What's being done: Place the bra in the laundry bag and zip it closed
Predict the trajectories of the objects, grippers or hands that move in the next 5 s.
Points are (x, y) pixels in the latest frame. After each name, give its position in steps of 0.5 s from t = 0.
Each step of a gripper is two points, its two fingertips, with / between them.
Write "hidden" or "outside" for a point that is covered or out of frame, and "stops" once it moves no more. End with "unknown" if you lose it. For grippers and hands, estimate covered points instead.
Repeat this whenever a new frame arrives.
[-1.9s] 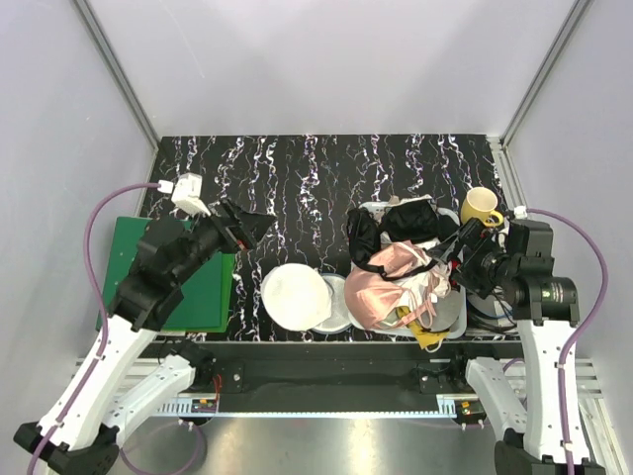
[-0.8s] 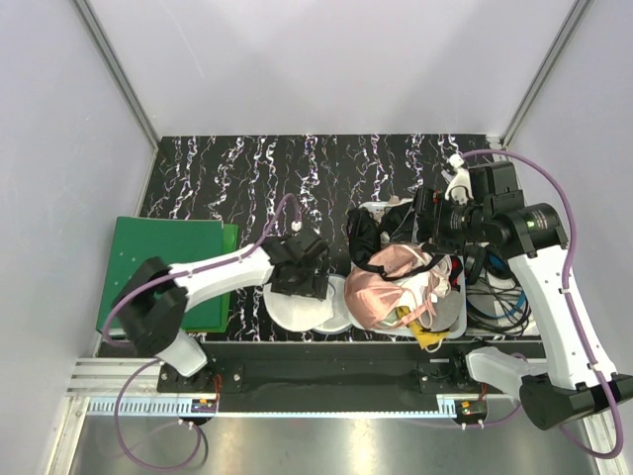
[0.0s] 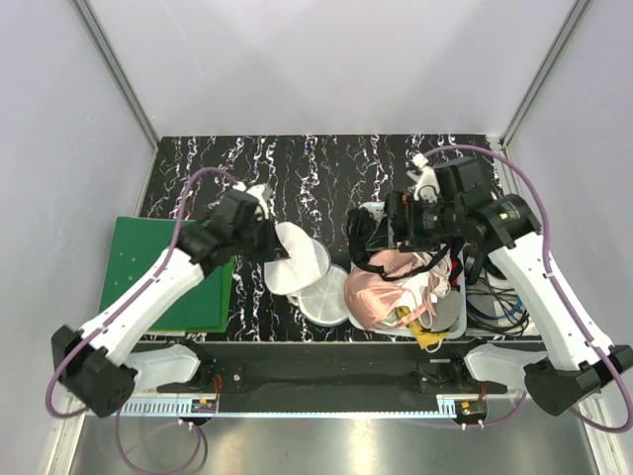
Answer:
white mesh laundry bag: (306, 273) (302, 261) (300, 252) (303, 253) (298, 214) (285, 243) (278, 282) stops
black bra: (392, 233) (392, 233) (392, 233) (392, 233) (392, 233) (392, 233) (392, 233) (392, 233) (392, 233) (379, 212) (301, 171)
robot's left gripper: (286, 255)/(286, 255) (278, 243)/(278, 243) (274, 243)/(274, 243) (278, 247)/(278, 247) (239, 250)/(263, 248) (202, 267)/(233, 252) (210, 276)/(240, 261) (289, 238)/(320, 235) (342, 234)/(363, 236) (348, 210)/(348, 210) (281, 150)/(281, 150)
robot's right gripper: (368, 246)/(397, 248) (318, 246)/(342, 240) (320, 224)/(339, 222) (310, 223)/(318, 231) (291, 182)/(291, 182) (259, 254)/(263, 250) (275, 286)/(297, 271) (367, 220)/(401, 227) (410, 225)/(443, 238) (406, 226)/(440, 238) (399, 211)/(432, 222)

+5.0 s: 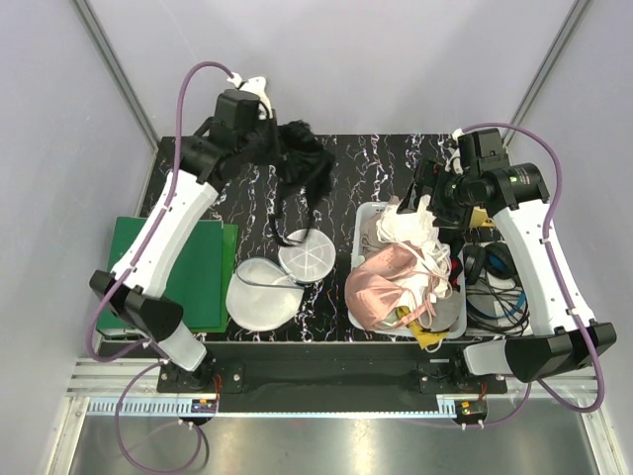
black bra: (303, 170) (259, 195) (257, 185) (253, 182) (257, 182) (266, 182) (274, 182) (275, 179) (276, 178) stops
robot's left gripper: (285, 150)/(285, 150) (235, 188)/(235, 188) (215, 167)/(215, 167) (207, 164)/(207, 164) (222, 163)/(223, 163) (237, 156)/(240, 156) (269, 184)/(294, 189) (233, 150)/(246, 146) (251, 178)/(254, 176) (242, 171)/(245, 167) (255, 176)/(257, 174)
robot's right gripper: (400, 211)/(432, 222) (392, 212)/(424, 225) (385, 216)/(416, 229) (382, 219)/(413, 232) (382, 226)/(413, 239) (381, 230)/(411, 244) (362, 167)/(389, 181) (315, 156)/(339, 168) (301, 171)/(308, 175) (306, 178)/(309, 180) (302, 179)/(303, 180)

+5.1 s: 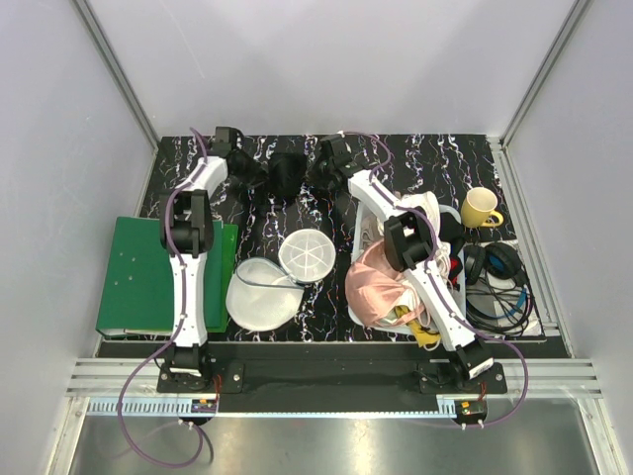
black bra: (284, 177) (283, 180) (281, 182) (281, 185) (278, 193) (274, 204) (272, 209) (270, 210) (271, 209) (280, 209) (292, 197)
robot's left gripper: (266, 178)/(267, 176) (263, 181)/(267, 176) (261, 162)/(270, 154) (280, 166)/(287, 159) (271, 192)/(278, 186) (261, 189)/(274, 179) (253, 198)/(264, 190) (253, 203)/(263, 196) (253, 204)/(263, 197) (240, 204)/(254, 196) (244, 225)/(265, 216)
robot's right gripper: (301, 180)/(302, 180) (301, 185)/(304, 186) (302, 179)/(318, 187) (307, 174)/(328, 183) (297, 171)/(318, 182) (289, 194)/(310, 206) (279, 201)/(299, 213) (273, 202)/(287, 212) (280, 209)/(280, 209) (287, 199)/(287, 199) (292, 183)/(292, 183)

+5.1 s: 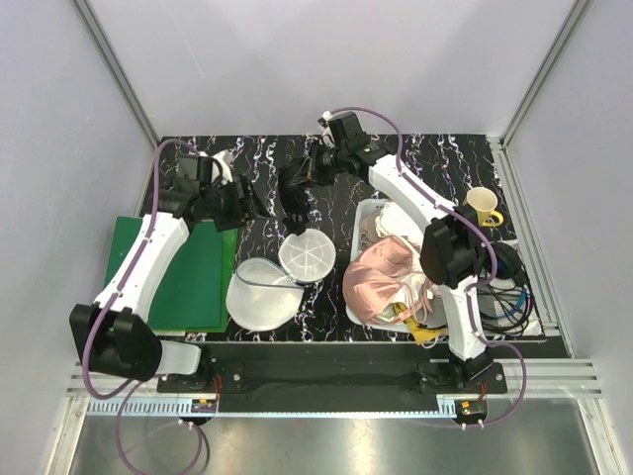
black bra: (294, 195) (313, 201) (319, 206) (322, 208) (323, 213) (334, 259) (338, 286) (339, 277) (340, 268) (341, 260) (340, 247)
robot's left gripper: (246, 223)/(269, 215) (274, 209)/(308, 215) (290, 203)/(324, 210) (311, 203)/(317, 204) (311, 212)/(312, 212) (326, 256)/(327, 256) (333, 280)/(334, 280) (330, 271)/(335, 275) (298, 264)/(304, 275) (308, 257)/(313, 265) (308, 256)/(308, 256)
robot's right gripper: (294, 185)/(294, 185) (314, 184)/(314, 184) (318, 195)/(318, 195) (317, 193)/(317, 193) (336, 185)/(350, 214) (364, 251)/(379, 236) (356, 279)/(360, 255) (347, 268)/(347, 268) (356, 258)/(356, 258) (356, 256)/(356, 256) (355, 240)/(355, 240)

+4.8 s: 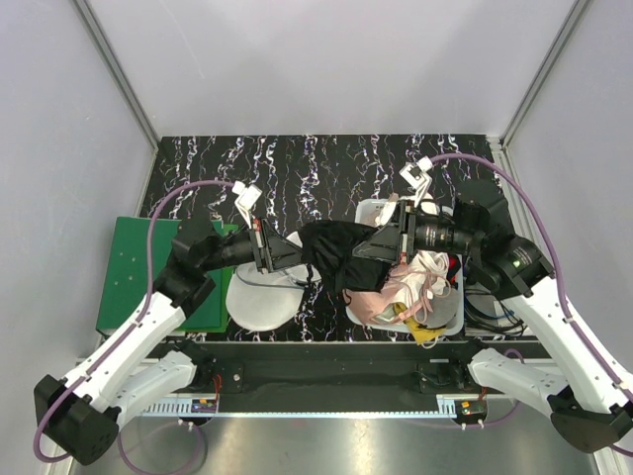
black bra: (341, 255) (338, 234) (331, 227) (308, 228) (310, 218) (318, 200) (323, 188) (325, 188) (325, 188) (328, 193) (325, 203)
robot's left gripper: (313, 255)/(313, 255) (291, 251)/(291, 251) (316, 217)/(316, 217) (327, 215)/(329, 214) (295, 208)/(313, 204) (267, 215)/(281, 214) (275, 225)/(286, 211) (302, 219)/(306, 201) (316, 213)/(318, 203) (308, 211)/(308, 211) (296, 201)/(296, 201)
robot's right gripper: (355, 249)/(355, 249) (357, 229)/(358, 229) (343, 223)/(344, 223) (321, 222)/(321, 222) (309, 227)/(309, 227) (327, 196)/(327, 197) (336, 189)/(336, 189) (339, 189)/(339, 190) (340, 190)/(341, 190) (344, 194)/(344, 194) (344, 203)/(344, 203)

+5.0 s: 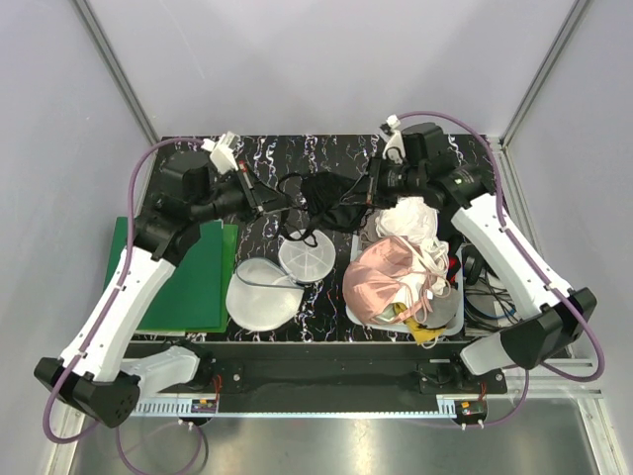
black bra: (325, 203) (318, 219) (311, 224) (304, 223) (302, 226) (305, 229) (307, 224) (308, 221) (305, 218) (302, 213) (272, 229)
robot's left gripper: (294, 202)/(294, 202) (329, 198)/(329, 198) (317, 213)/(318, 213) (304, 209)/(319, 207) (298, 207)/(317, 204) (284, 201)/(315, 196) (269, 249)/(298, 230) (290, 233)/(312, 208) (293, 230)/(313, 203) (301, 217)/(302, 217) (267, 235)/(268, 235)
robot's right gripper: (345, 202)/(345, 202) (325, 215)/(326, 215) (312, 226)/(312, 226) (304, 221)/(304, 222) (304, 225)/(305, 226) (308, 234)/(309, 234) (313, 227)/(313, 227) (309, 223)/(309, 223) (305, 218)/(305, 219) (304, 217)/(304, 217) (309, 204)/(328, 211)

